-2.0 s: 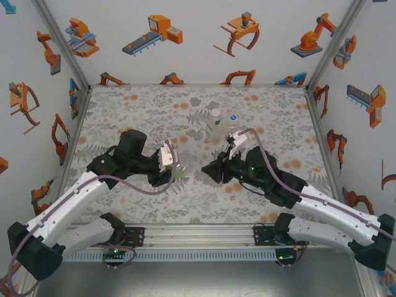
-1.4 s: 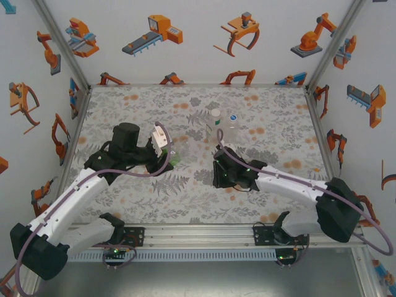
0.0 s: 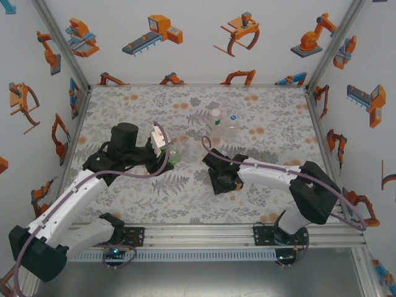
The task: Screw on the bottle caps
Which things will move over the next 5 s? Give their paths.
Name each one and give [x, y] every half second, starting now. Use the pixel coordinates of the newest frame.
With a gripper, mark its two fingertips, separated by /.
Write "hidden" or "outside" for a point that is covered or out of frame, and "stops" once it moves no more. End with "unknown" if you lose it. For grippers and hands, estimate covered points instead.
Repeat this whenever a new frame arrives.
clear bottle with green label: [173, 155] [173, 155] [173, 162] [174, 169] [175, 176] [183, 178] [187, 178] [188, 179] [190, 183] [193, 186] [192, 179]
translucent white bottle cap: hidden hidden hidden hidden [213, 175] [211, 180] [210, 179] [211, 180] [212, 183] [212, 186] [210, 180]
robot's left gripper: [173, 149]/[178, 160] [173, 149]/[178, 160] [173, 150]/[178, 160] [178, 154]/[181, 166] [183, 171]/[182, 185] [189, 173]/[188, 187] [192, 173]/[191, 187] [193, 175]/[191, 188] [195, 178]/[193, 192] [196, 183]/[193, 196] [197, 174]/[196, 187]
robot's right gripper: [214, 184]/[222, 182] [214, 185]/[222, 183] [215, 185]/[223, 183] [212, 176]/[219, 175] [210, 171]/[214, 165] [208, 182]/[209, 173] [206, 181]/[207, 172] [207, 181]/[208, 171] [207, 185]/[207, 176] [206, 191]/[206, 181] [209, 169]/[214, 167]

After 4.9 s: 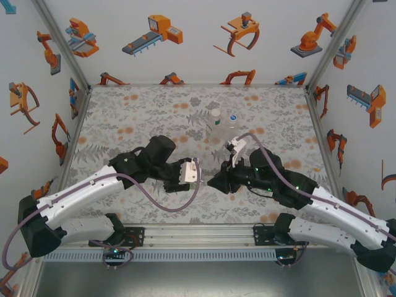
clear bottle with green label: [192, 180] [194, 175] [199, 172] [203, 178] [201, 185] [201, 185] [200, 182] [201, 183] [203, 189] [201, 196] [202, 195]
translucent white bottle cap: [210, 182] [210, 173] [215, 170] [218, 176] [217, 182] [217, 182] [216, 176] [217, 175] [219, 180] [217, 191] [218, 191]
robot's left gripper: [197, 175]/[196, 188] [198, 169]/[198, 182] [206, 165]/[206, 179] [207, 170]/[206, 184] [205, 179]/[202, 192] [205, 179]/[202, 193] [203, 175]/[202, 188] [204, 172]/[204, 185] [206, 186]/[203, 198] [204, 192]/[200, 204] [205, 193]/[201, 204]
robot's right gripper: [207, 172]/[212, 168] [218, 163]/[221, 167] [225, 150]/[233, 155] [213, 176]/[217, 161] [209, 190]/[208, 175] [211, 188]/[210, 177] [210, 165]/[215, 161] [220, 154]/[225, 155] [214, 183]/[217, 168] [214, 197]/[214, 183] [213, 197]/[212, 184]

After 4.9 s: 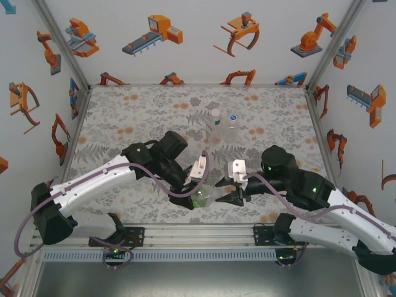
clear bottle with green label: [202, 197] [201, 189] [200, 180] [199, 170] [199, 158] [199, 146] [196, 139] [193, 133] stops
translucent white bottle cap: [218, 192] [217, 184] [215, 175] [211, 164] [206, 150] [201, 136] [197, 129] [192, 123] stops
robot's left gripper: [205, 193]/[201, 204] [205, 192]/[201, 204] [205, 176]/[204, 189] [203, 161]/[206, 174] [195, 146]/[203, 170] [162, 135]/[179, 155] [145, 141]/[164, 159] [145, 143]/[164, 161] [145, 143]/[164, 161] [144, 137]/[165, 151] [129, 142]/[151, 147]
robot's right gripper: [213, 197]/[212, 183] [212, 195]/[212, 185] [214, 169]/[219, 164] [222, 154]/[227, 158] [222, 146]/[229, 149] [201, 126]/[209, 125] [186, 115]/[194, 113] [185, 114]/[192, 111] [184, 113]/[194, 110] [202, 105]/[217, 99] [252, 128]/[277, 127]

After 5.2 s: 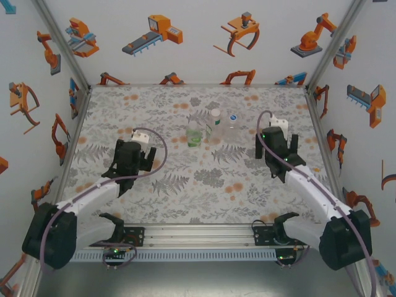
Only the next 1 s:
robot's left gripper: [128, 144]/[150, 149] [119, 141]/[140, 142] [117, 141]/[136, 140]
robot's right gripper: [265, 141]/[289, 143] [271, 146]/[293, 150] [268, 144]/[289, 146]

